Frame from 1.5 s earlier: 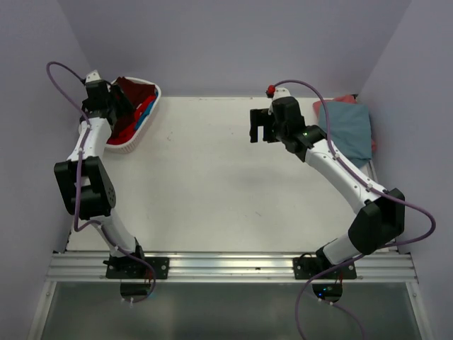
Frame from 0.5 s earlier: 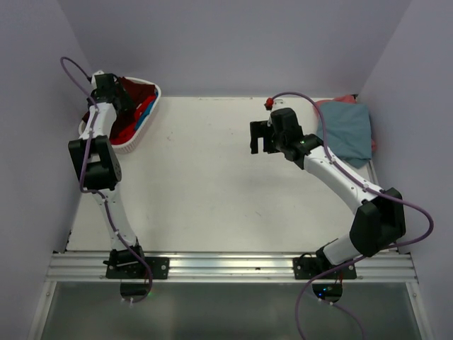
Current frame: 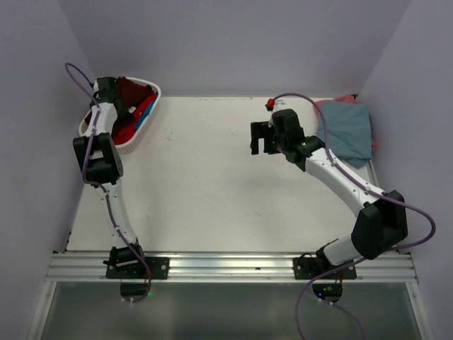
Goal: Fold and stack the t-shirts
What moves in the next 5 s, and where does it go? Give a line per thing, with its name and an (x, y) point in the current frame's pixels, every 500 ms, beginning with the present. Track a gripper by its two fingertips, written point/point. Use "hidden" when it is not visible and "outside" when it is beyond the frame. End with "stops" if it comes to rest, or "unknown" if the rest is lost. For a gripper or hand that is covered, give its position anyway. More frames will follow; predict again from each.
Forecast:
dark red t-shirt: (121, 103) (162, 145) (202, 187) (235, 222) (231, 223) (228, 224) (224, 225) (224, 225) (224, 225) (221, 209) (215, 180)
robot's left gripper: (120, 117)/(120, 117) (127, 76)/(127, 76) (201, 101)/(201, 101) (211, 194)/(233, 194) (226, 234)/(247, 252) (224, 240)/(237, 258) (231, 244)/(239, 259) (245, 243)/(251, 260) (250, 250)/(250, 252) (248, 218)/(248, 218) (205, 124)/(205, 124)
robot's right gripper: (252, 145)/(275, 142) (252, 147)/(275, 143) (261, 142)/(286, 141) (276, 136)/(303, 138) (275, 138)/(301, 140) (274, 140)/(300, 142) (274, 142)/(300, 143) (274, 142)/(301, 143) (275, 144)/(302, 145) (283, 144)/(310, 147) (270, 160)/(294, 162)

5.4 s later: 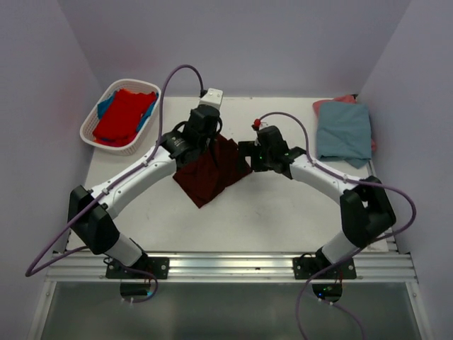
dark red t-shirt: (212, 170) (212, 167) (219, 165) (219, 159) (216, 154) (221, 164) (216, 192) (223, 207) (225, 210) stops
robot's left gripper: (207, 126)/(207, 126) (205, 124)/(205, 124) (197, 123)/(197, 123) (152, 118)/(152, 118) (135, 117)/(135, 117) (129, 134)/(129, 134) (117, 155)/(117, 155) (158, 182)/(158, 182) (156, 167)/(173, 161) (190, 201)/(198, 200) (193, 227)/(198, 225)
robot's right gripper: (237, 167)/(258, 165) (219, 147)/(236, 145) (239, 152)/(241, 151) (270, 151)/(272, 150) (293, 157)/(295, 157) (324, 154)/(327, 154) (325, 160)/(328, 160) (289, 182)/(291, 182) (282, 173)/(291, 172) (277, 167)/(299, 166) (278, 167)/(299, 166)

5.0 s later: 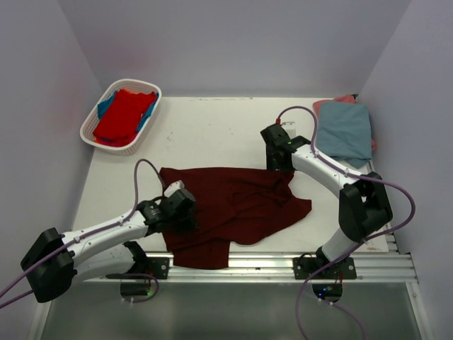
dark red t-shirt: (225, 210) (225, 210) (225, 210) (225, 210) (225, 210) (225, 210) (225, 211) (226, 213) (225, 215) (210, 209) (196, 210)
robot's left gripper: (192, 227)/(197, 226) (186, 233)/(191, 230) (188, 232)/(193, 230) (190, 228)/(191, 228) (196, 221)/(196, 221) (191, 213)/(191, 213) (188, 208)/(188, 208) (166, 183)/(166, 183) (146, 173)/(146, 173) (126, 151)/(126, 151) (126, 141)/(126, 141)
robot's right gripper: (278, 167)/(299, 166) (277, 167)/(299, 166) (278, 168)/(299, 167) (278, 169)/(298, 169) (281, 169)/(303, 169) (282, 167)/(301, 170) (273, 175)/(274, 175) (291, 187)/(291, 187) (300, 187)/(301, 187) (280, 177)/(291, 179) (259, 176)/(265, 178)

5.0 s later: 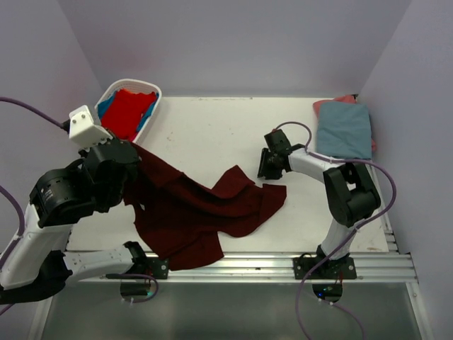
dark red t-shirt: (196, 210) (197, 211) (197, 212) (198, 212) (213, 212) (218, 213) (219, 213) (219, 213) (220, 213) (225, 199) (247, 171)
robot's left gripper: (126, 141)/(126, 141) (130, 141)/(130, 141) (134, 142)/(134, 142) (135, 143)/(135, 143) (136, 146)/(136, 146) (142, 148)/(142, 148) (142, 149)/(142, 149) (142, 150)/(142, 150) (145, 149)/(145, 149) (147, 131)/(147, 131) (128, 98)/(128, 98)
robot's right gripper: (259, 176)/(265, 177) (284, 191)/(284, 191) (261, 193)/(263, 193) (262, 196)/(262, 196) (305, 205)/(305, 205) (283, 188)/(295, 191) (269, 188)/(277, 189) (273, 185)/(273, 185) (286, 164)/(286, 164) (321, 136)/(321, 136) (382, 120)/(382, 120)

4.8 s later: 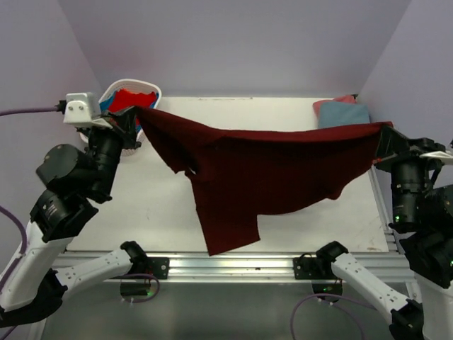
dark red t-shirt: (253, 173) (235, 166) (225, 112) (229, 211) (230, 218) (233, 197) (238, 178) (241, 171) (241, 171) (241, 171) (235, 162)
robot's left gripper: (134, 105)/(134, 105) (169, 74)/(169, 74) (112, 87)/(112, 87) (44, 138)/(44, 138) (157, 135)/(157, 135) (162, 127)/(162, 127) (178, 105)/(178, 105) (165, 93)/(186, 91) (177, 117)/(177, 117) (177, 146)/(177, 146) (176, 131)/(176, 131)
robot's right gripper: (385, 122)/(385, 122) (312, 95)/(312, 95) (339, 102)/(339, 102) (409, 140)/(409, 140) (303, 148)/(303, 148) (299, 134)/(299, 134) (299, 110)/(299, 110) (288, 104)/(308, 110) (298, 117)/(298, 117) (290, 142)/(290, 142) (288, 149)/(288, 149)

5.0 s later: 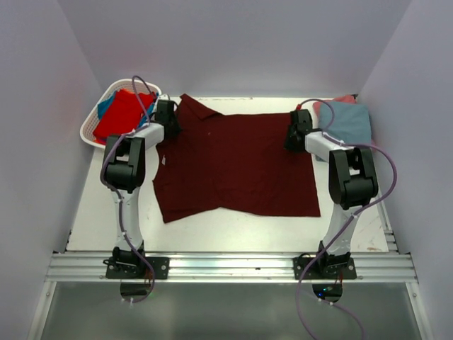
robot's left gripper: (176, 130)/(176, 130) (166, 119)/(182, 115) (167, 176)/(173, 174) (161, 195)/(166, 194) (159, 185)/(163, 184) (162, 187)/(165, 186) (164, 186)/(164, 186) (163, 164)/(163, 164) (166, 149)/(166, 149) (169, 140)/(169, 140) (169, 140)/(169, 140)
robot's right gripper: (289, 148)/(289, 148) (289, 142)/(289, 142) (280, 157)/(280, 157) (281, 159)/(281, 159) (281, 160)/(281, 160) (281, 160)/(281, 160) (281, 160)/(281, 160) (296, 163)/(304, 165) (310, 198)/(319, 202) (304, 215)/(311, 219) (305, 215)/(311, 219)

